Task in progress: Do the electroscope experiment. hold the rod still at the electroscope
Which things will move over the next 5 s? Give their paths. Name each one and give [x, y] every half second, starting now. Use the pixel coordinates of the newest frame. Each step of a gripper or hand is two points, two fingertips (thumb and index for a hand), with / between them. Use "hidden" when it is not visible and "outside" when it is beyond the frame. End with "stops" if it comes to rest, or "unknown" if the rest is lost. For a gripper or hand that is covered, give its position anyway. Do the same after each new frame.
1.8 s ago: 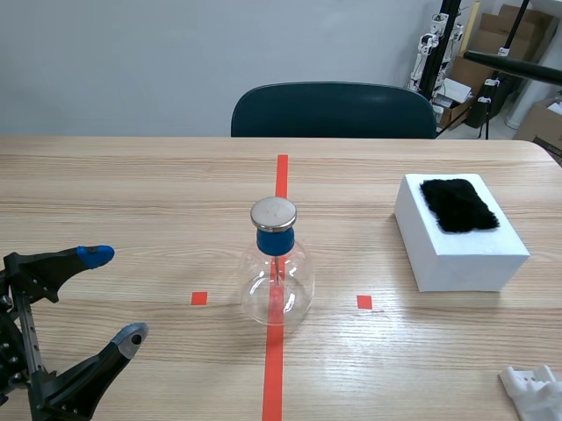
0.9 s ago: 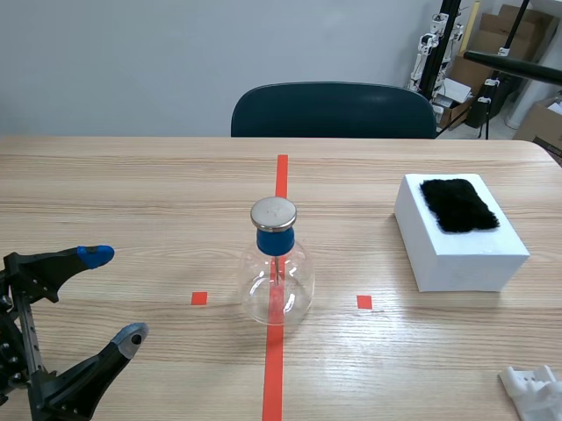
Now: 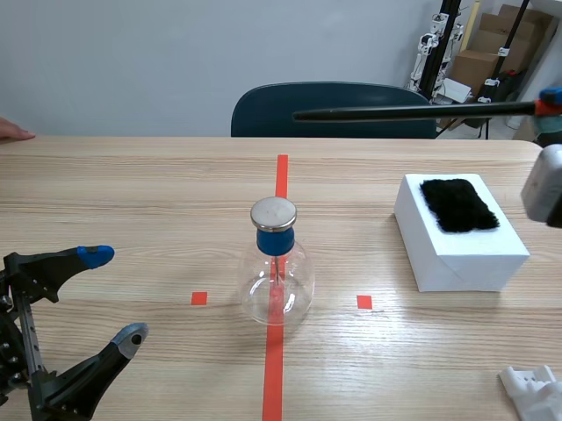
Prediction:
black rod with red tape: [427, 111] [381, 149] [378, 157] [374, 165] [372, 170] [372, 170] [372, 170] [372, 170] [372, 171] [371, 171] [381, 161]
human hand: [19, 138]/[34, 135] [16, 139]/[30, 135] [109, 146]/[123, 141] [203, 154]/[216, 147] [259, 159]/[271, 150] outside outside outside outside outside outside
robot's right gripper: [537, 115]/[543, 103] [483, 135]/[486, 124] [474, 149]/[475, 139] stops

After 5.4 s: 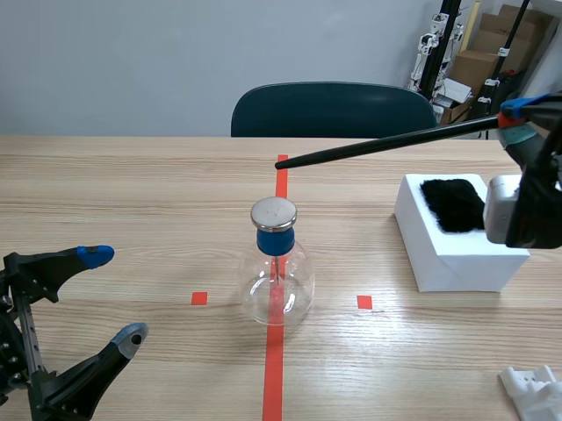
black rod with red tape: [400, 141] [446, 82] [492, 66] [508, 105] [524, 145] [527, 151] stops
robot's right gripper: [502, 128]/[505, 117] outside outside outside outside outside outside outside outside outside outside

